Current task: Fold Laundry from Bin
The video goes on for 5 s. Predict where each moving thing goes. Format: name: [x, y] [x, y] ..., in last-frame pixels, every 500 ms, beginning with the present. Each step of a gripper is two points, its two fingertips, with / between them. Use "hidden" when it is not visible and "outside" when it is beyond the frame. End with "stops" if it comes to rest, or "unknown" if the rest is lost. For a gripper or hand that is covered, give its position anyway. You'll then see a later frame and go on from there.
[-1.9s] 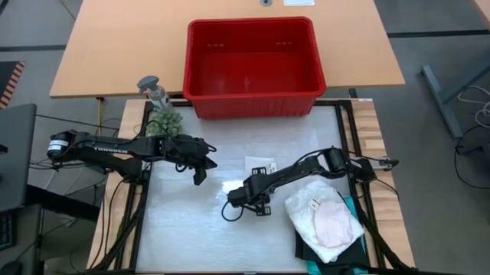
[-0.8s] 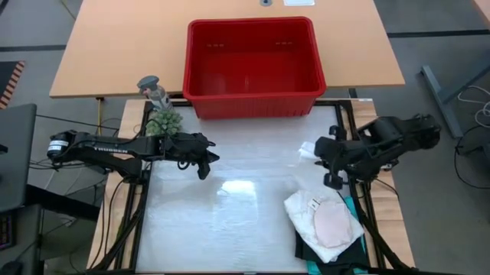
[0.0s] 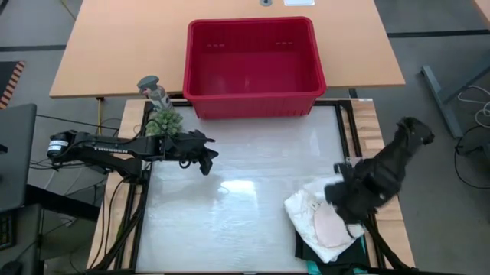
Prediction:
small white cloth: [329, 196] [328, 210] [328, 213] stops
robot's right gripper: [335, 196]/[334, 194] [339, 227]/[338, 225] [341, 230]/[340, 227] [338, 249]/[335, 235] [333, 233]/[332, 218] [333, 231]/[333, 218] [332, 225]/[332, 225] [338, 215]/[338, 215] [326, 201]/[326, 200] [327, 198]/[328, 194] [330, 199]/[332, 195]

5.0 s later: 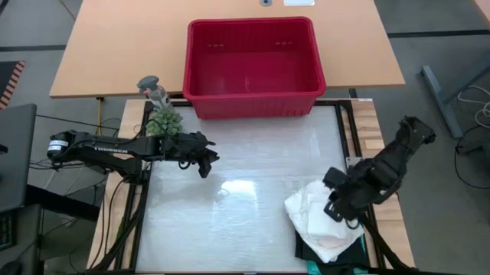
robot's left gripper: [218, 154]/[220, 157] [223, 156]/[224, 159] [230, 147]/[231, 149] [259, 165]/[259, 168] [310, 215]/[310, 215] [325, 215]/[325, 215] [329, 222]/[329, 222] [328, 224]/[328, 224] [321, 229]/[321, 229] stops
robot's right gripper: [330, 199]/[332, 195] [330, 210]/[330, 210] [330, 212]/[332, 211] [329, 207]/[331, 205] [328, 192]/[328, 191] [324, 175]/[324, 175] [322, 170]/[322, 170] [321, 171]/[322, 171] [321, 186]/[321, 185] [359, 238]/[359, 238] [354, 261]/[354, 260]

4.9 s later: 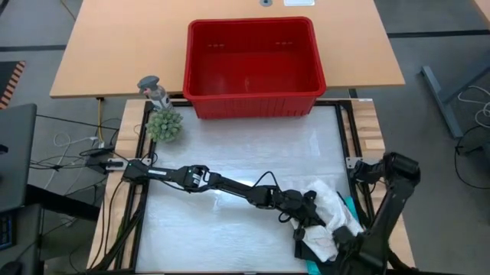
small white cloth: [329, 212] [314, 201] [292, 179] [279, 159] [271, 147] stops
pale pink cloth: [332, 222] [317, 211] [294, 188] [281, 167] [273, 154] stops
folded white towel: [325, 220] [311, 208] [290, 184] [279, 164] [272, 151] stops
folded black garment: [329, 237] [314, 224] [292, 201] [279, 182] [271, 170] stops
folded teal garment: [335, 239] [321, 227] [300, 205] [285, 186] [276, 174] stops
robot's left gripper: [319, 229]/[319, 229] [311, 225]/[311, 225] [286, 190]/[286, 190] [267, 157]/[267, 157] [263, 151]/[262, 154] [264, 147]/[262, 153] [261, 140]/[260, 146] [244, 99]/[244, 107] [206, 78]/[204, 90] [204, 65]/[198, 82] [213, 85]/[206, 97]
robot's right gripper: [356, 253]/[356, 253] [333, 254]/[333, 254] [305, 221]/[305, 221] [280, 197]/[281, 195] [279, 199]/[281, 195] [295, 194]/[301, 185] [299, 159]/[308, 156] [318, 135]/[324, 134] [327, 133]/[331, 128] [381, 101]/[378, 92] [373, 109]/[371, 100]

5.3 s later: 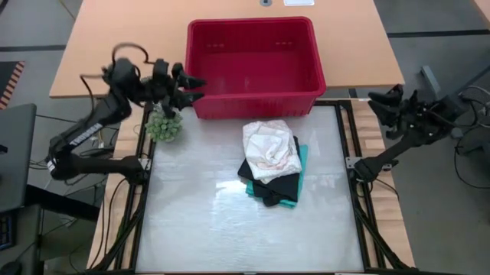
robot's left gripper: [206, 81]/[203, 92] [210, 96]/[209, 101] [217, 104]/[215, 111] [236, 117]/[234, 122] [249, 137]/[250, 139] [248, 145]/[253, 144] [247, 146]/[252, 146] [247, 147]/[253, 146] [253, 149]/[257, 147] stops
robot's right gripper: [365, 105]/[366, 97] [354, 109]/[356, 101] [352, 118]/[353, 110] [347, 119]/[347, 113] [325, 137]/[327, 135] [309, 154]/[315, 154] [287, 154]/[293, 154] [286, 158]/[291, 157] [285, 158]/[289, 157] [282, 159]/[286, 159] [285, 159]/[285, 159]

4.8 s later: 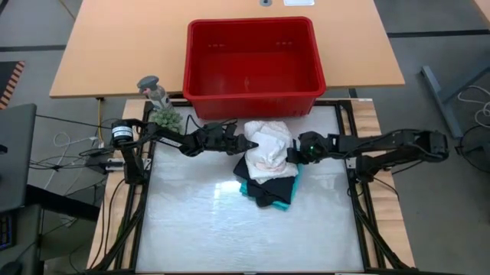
small white cloth: [269, 147] [274, 149] [280, 161] [285, 171] [286, 172] [282, 168] [272, 157] stops
pale pink cloth: [270, 155] [273, 157] [278, 169] [282, 179] [283, 180] [280, 175] [273, 164] stops
folded white towel: [269, 152] [272, 155] [276, 168] [280, 179] [281, 179] [278, 174] [272, 163] stops
folded black garment: [268, 171] [268, 174] [270, 181] [271, 187] [271, 187] [269, 185] [265, 178] stops
folded teal garment: [273, 175] [273, 178] [275, 185] [276, 191] [276, 191] [274, 188] [270, 181] stops
robot's right gripper: [284, 160]/[289, 160] [286, 166]/[287, 166] [293, 200]/[295, 197] [295, 201]/[302, 195] [312, 200]/[321, 197] [309, 196]/[314, 194] [303, 170]/[308, 165] [310, 160]/[315, 156] [308, 153]/[314, 151] [311, 155]/[318, 150] [307, 156]/[312, 150]

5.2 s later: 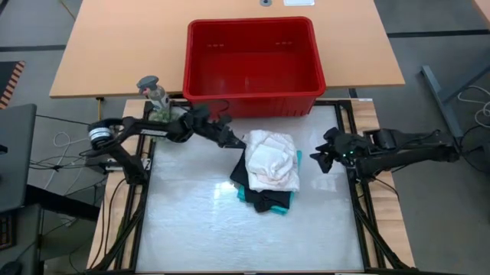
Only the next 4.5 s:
robot's left gripper: [245, 147]/[246, 145] [233, 141]/[232, 141] [236, 137]/[236, 138] [230, 154]/[234, 157] [236, 150]/[243, 152] [235, 146]/[245, 147] [234, 144]/[244, 144] [235, 147]/[245, 146] [231, 147]/[241, 150] [241, 160]/[249, 163]
robot's right gripper: [309, 155]/[314, 149] [313, 156]/[320, 148] [313, 156]/[319, 148] [311, 157]/[319, 153] [301, 160]/[309, 161] [299, 161]/[307, 159] [300, 153]/[308, 150] [296, 152]/[305, 150] [298, 156]/[307, 159] [291, 164]/[301, 167]

